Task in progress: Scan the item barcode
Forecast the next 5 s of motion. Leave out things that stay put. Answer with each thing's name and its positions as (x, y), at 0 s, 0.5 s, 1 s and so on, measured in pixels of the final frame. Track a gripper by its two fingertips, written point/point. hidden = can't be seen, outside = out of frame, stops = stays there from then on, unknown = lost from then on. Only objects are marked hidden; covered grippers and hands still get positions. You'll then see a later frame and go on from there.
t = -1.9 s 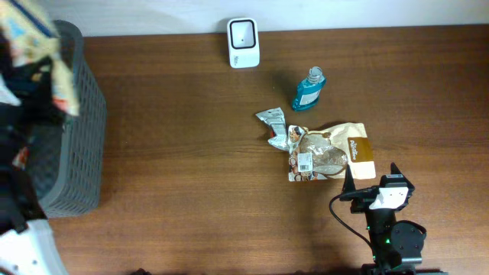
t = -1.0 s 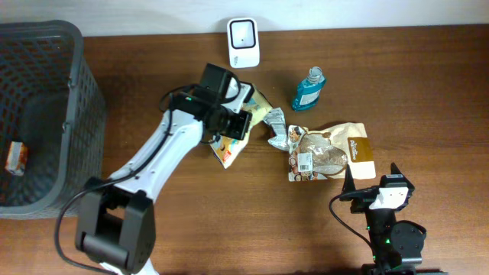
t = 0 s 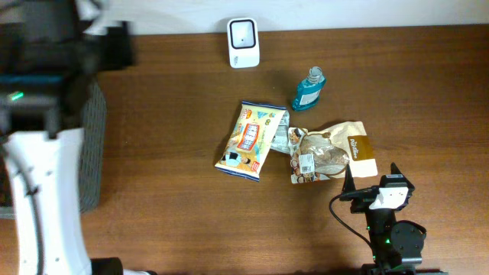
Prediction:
small orange packet: hidden (17, 157) hidden hidden hidden hidden hidden (29, 73) (157, 87) (245, 108) (260, 131)
robot's left gripper: (81, 37)/(125, 34) outside (3, 148)/(35, 142) (19, 158)/(48, 156) (6, 161)/(35, 158) (22, 164)/(34, 163) (26, 155)/(27, 155) (33, 81)/(34, 81) (166, 93)/(167, 93) (244, 115)/(245, 115) (276, 134)/(277, 134)

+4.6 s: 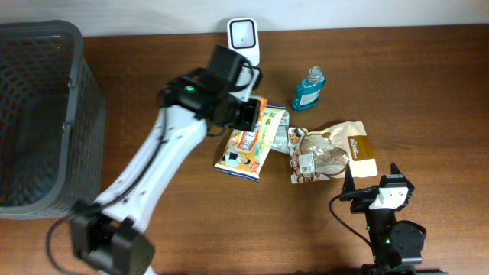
small orange packet: (254, 111) (261, 136) (268, 161) (272, 176) stops
robot's left gripper: (253, 117)/(254, 117) (279, 138)/(280, 138) (268, 142)/(289, 144) (250, 120)/(274, 122) (217, 150)/(257, 154) (190, 158)/(233, 165) stops

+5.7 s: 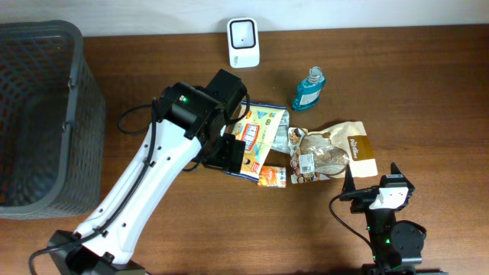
robot's right gripper: (347, 167)/(388, 165) (347, 167)/(388, 165) (347, 167)/(388, 165) (345, 164)/(388, 161) (308, 199)/(335, 167) (309, 202)/(336, 167) (312, 199)/(341, 165) (314, 175)/(348, 145) (298, 165)/(320, 139) (300, 143)/(318, 144) (317, 144)/(346, 160)

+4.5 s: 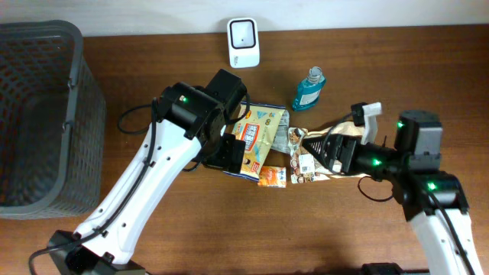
robot's left gripper: (189, 157)/(232, 165) (189, 157)/(232, 165) (189, 157)/(232, 165) (189, 157)/(232, 165) (189, 157)/(232, 165) (189, 157)/(232, 165) (205, 141)/(247, 147) (157, 128)/(201, 121) (51, 157)/(88, 121) stops
robot's right gripper: (300, 143)/(318, 144) (317, 144)/(346, 160) (315, 160)/(344, 178) (311, 171)/(339, 187) (332, 158)/(368, 174) (331, 156)/(367, 172) (330, 153)/(365, 169) (328, 153)/(362, 169) (319, 149)/(353, 164) (271, 138)/(304, 145) (235, 154)/(264, 161)

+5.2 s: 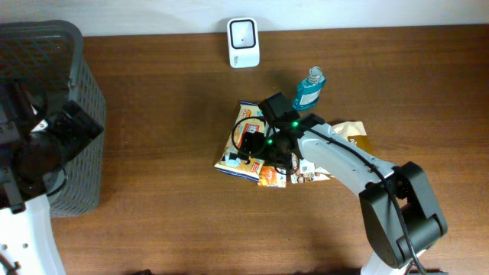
yellow snack bag: (251, 141) (251, 141) (232, 139) (223, 155) (230, 149) (240, 137) (250, 125) stops
robot's right gripper: (239, 154)/(268, 162) (243, 159)/(261, 164) (237, 147)/(237, 147) (228, 148)/(228, 148) (265, 117)/(265, 117) (270, 116)/(270, 116) (221, 138)/(232, 135) (262, 113)/(298, 114) (277, 74)/(315, 79) (303, 65)/(338, 64) (302, 76)/(322, 75)

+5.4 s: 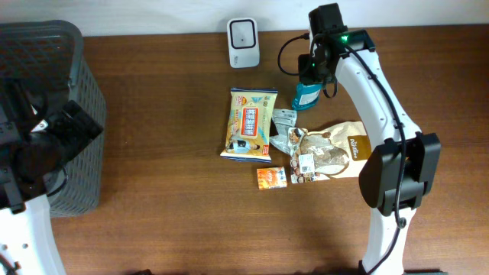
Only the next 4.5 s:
yellow snack bag: (250, 125) (250, 125) (250, 125) (250, 125) (250, 125) (250, 125) (250, 125) (250, 125) (246, 126) (268, 121)
blue mouthwash bottle: (309, 90) (370, 95) (422, 104) (440, 115) (435, 119) stops
robot's right gripper: (307, 76)/(318, 75) (350, 68)/(359, 69) (447, 92)/(456, 96) (453, 98)/(464, 104) (441, 98)/(465, 112) (425, 48)/(455, 65) (268, 83)/(298, 82) (245, 123)/(275, 125) (246, 135)/(261, 136) (277, 120)/(277, 120)

